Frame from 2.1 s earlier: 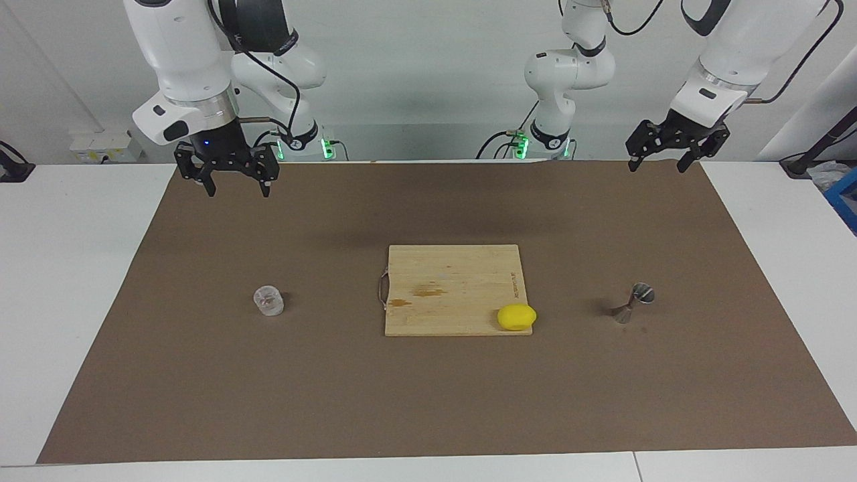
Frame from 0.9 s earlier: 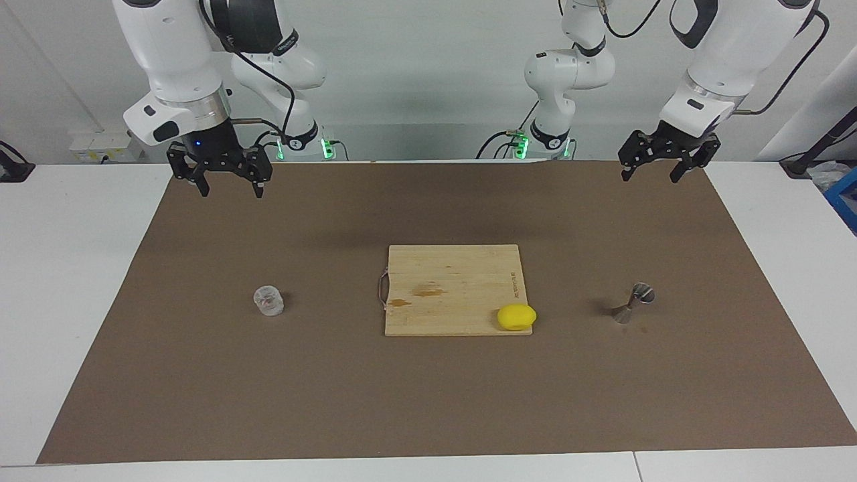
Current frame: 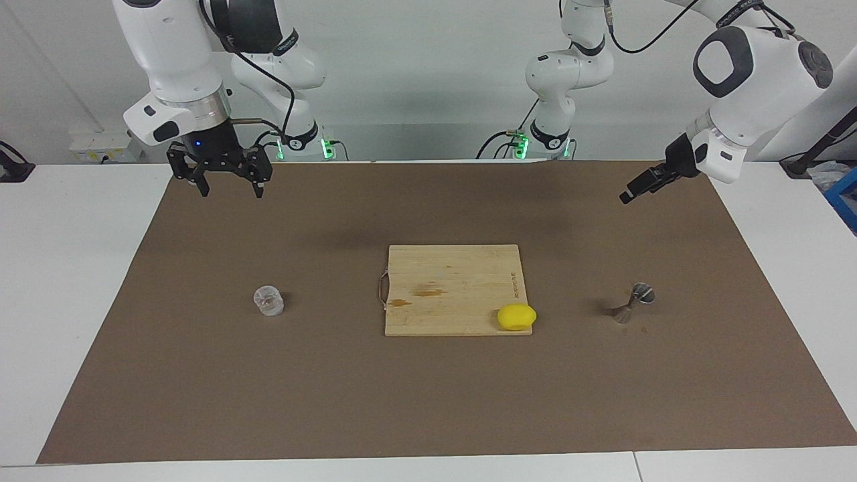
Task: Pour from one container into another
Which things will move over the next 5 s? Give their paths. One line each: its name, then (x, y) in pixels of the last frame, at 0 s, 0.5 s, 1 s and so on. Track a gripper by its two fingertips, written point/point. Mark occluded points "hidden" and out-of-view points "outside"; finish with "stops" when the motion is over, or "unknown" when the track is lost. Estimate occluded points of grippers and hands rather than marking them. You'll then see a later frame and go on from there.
metal jigger: (633, 304) (633, 304) (633, 304) (633, 304) (633, 304) (633, 304) (633, 304) (633, 304) (633, 304) (633, 304) (610, 301)
robot's left gripper: (625, 199)/(651, 189) (644, 241)/(638, 214) (663, 271)/(630, 244) (679, 290)/(642, 265) (674, 303)/(637, 280) (666, 308)/(630, 286) (662, 309)/(630, 289) (658, 308)/(628, 290) (658, 308)/(630, 291) (653, 307)/(632, 294) (650, 306)/(630, 294)

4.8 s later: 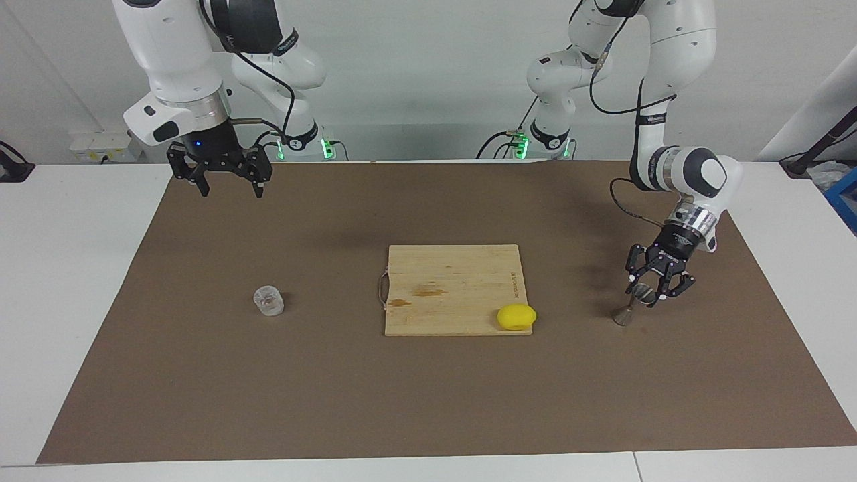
metal jigger: (633, 305) (575, 295) (516, 285) (455, 277) (431, 281) (425, 286) (426, 293) stops
robot's left gripper: (651, 307)/(632, 295) (627, 303)/(608, 288) (536, 290)/(522, 271) (464, 280)/(452, 262) (434, 286)/(423, 269) (429, 293)/(418, 276) (430, 297)/(419, 280) (433, 300)/(416, 274) (433, 294)/(413, 261) (476, 287)/(456, 258) (600, 308)/(570, 283)
robot's right gripper: (208, 192)/(258, 194) (208, 192)/(258, 194) (208, 192)/(258, 194) (208, 192)/(258, 194) (208, 192)/(258, 194) (206, 191)/(255, 193) (183, 190)/(232, 195) (185, 195)/(232, 202) (194, 207)/(233, 222) (212, 223)/(237, 247) (224, 256)/(230, 288)

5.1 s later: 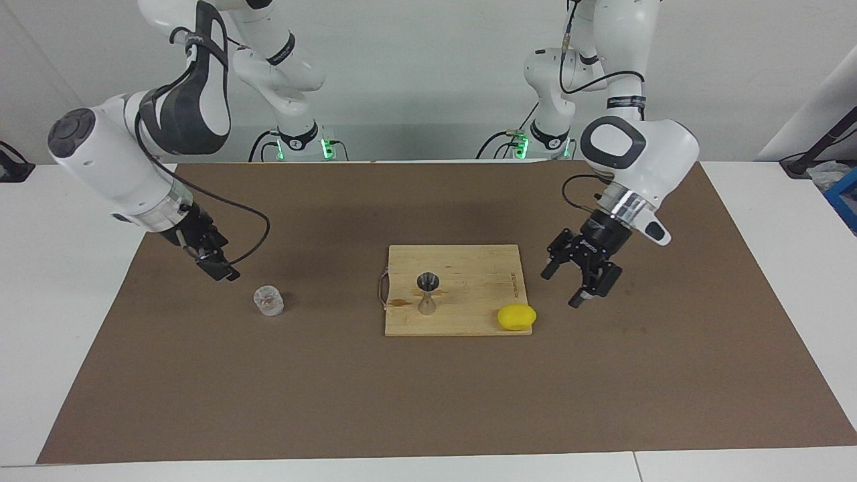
small clear cup: (269, 301) (269, 301) (269, 301) (269, 301) (269, 301) (269, 301) (269, 301) (269, 301) (269, 302) (280, 301) (307, 297)
robot's left gripper: (616, 309)/(584, 285) (688, 307)/(657, 285) (651, 290)/(656, 269) (629, 255)/(662, 246) (635, 199)/(676, 195) (641, 179)/(682, 176) (640, 163)/(682, 160) (640, 165)/(683, 162) (631, 170)/(674, 169) stops
robot's right gripper: (224, 262)/(228, 295) (231, 280)/(228, 315) (235, 293)/(229, 327) (238, 289)/(234, 323) (248, 285)/(244, 318) (260, 283)/(255, 315) (265, 287)/(257, 320) (270, 288)/(263, 320) (274, 297)/(269, 315) (278, 298)/(272, 316) (308, 294)/(301, 314)

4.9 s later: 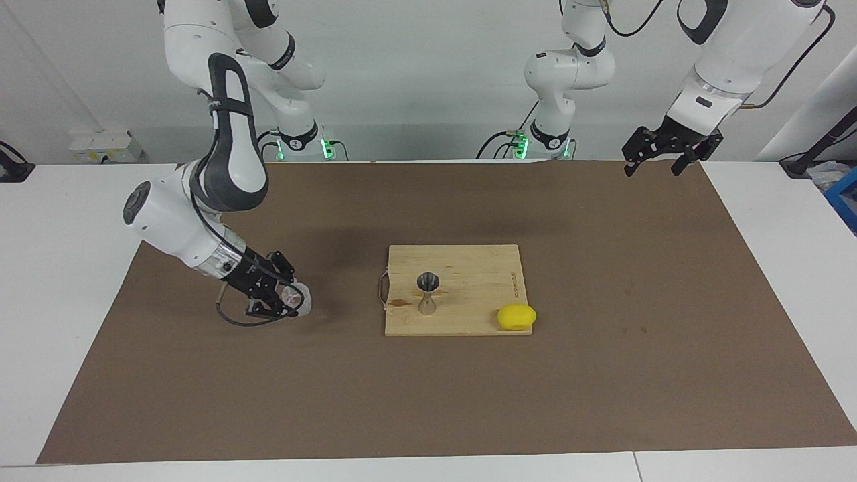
small clear cup: (296, 299) (337, 294) (366, 289) (384, 285) (398, 283) stops
robot's right gripper: (301, 294)/(295, 314) (337, 290)/(331, 310) (374, 282)/(369, 302) (386, 280)/(384, 299) (396, 279)/(396, 297) (397, 280)/(401, 297) (395, 279)/(400, 296) (399, 276)/(406, 293) stops

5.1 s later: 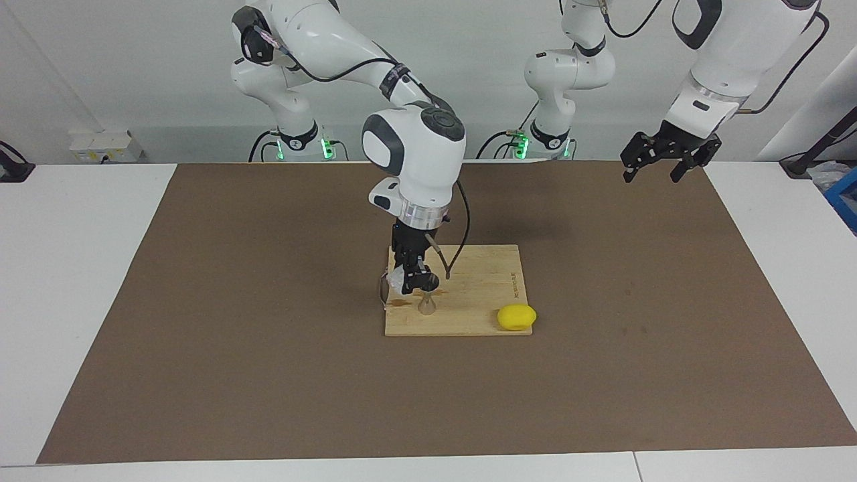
small clear cup: (400, 278) (398, 283) (377, 294) (325, 306) (293, 304) (288, 300) (271, 297) (254, 293) stops
robot's right gripper: (401, 274)/(408, 291) (392, 282)/(395, 300) (366, 298)/(364, 318) (315, 302)/(312, 322) (294, 299)/(291, 318) (291, 296)/(290, 314) (278, 293)/(276, 311) (255, 289)/(250, 312) (254, 268)/(254, 297) (276, 263)/(303, 279) (258, 246)/(297, 253)

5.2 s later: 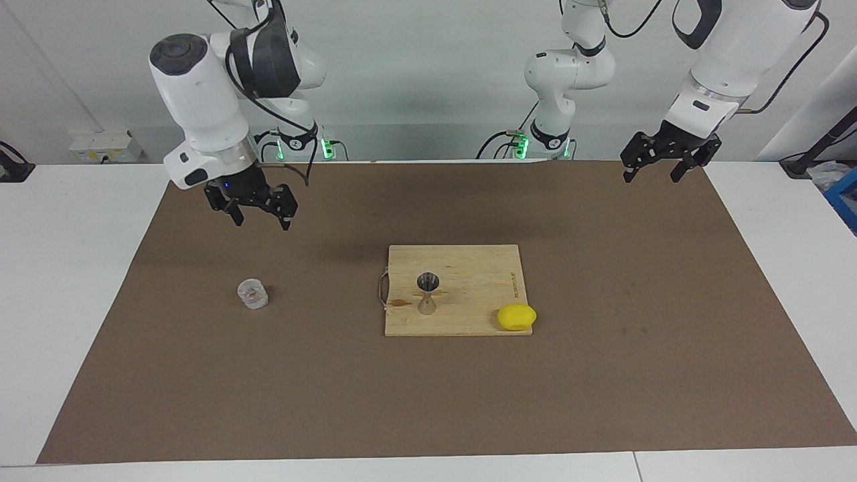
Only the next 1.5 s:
robot's right gripper: (243, 224)/(286, 228) (208, 189)/(258, 192) (215, 181)/(264, 182) (218, 181)/(266, 182)

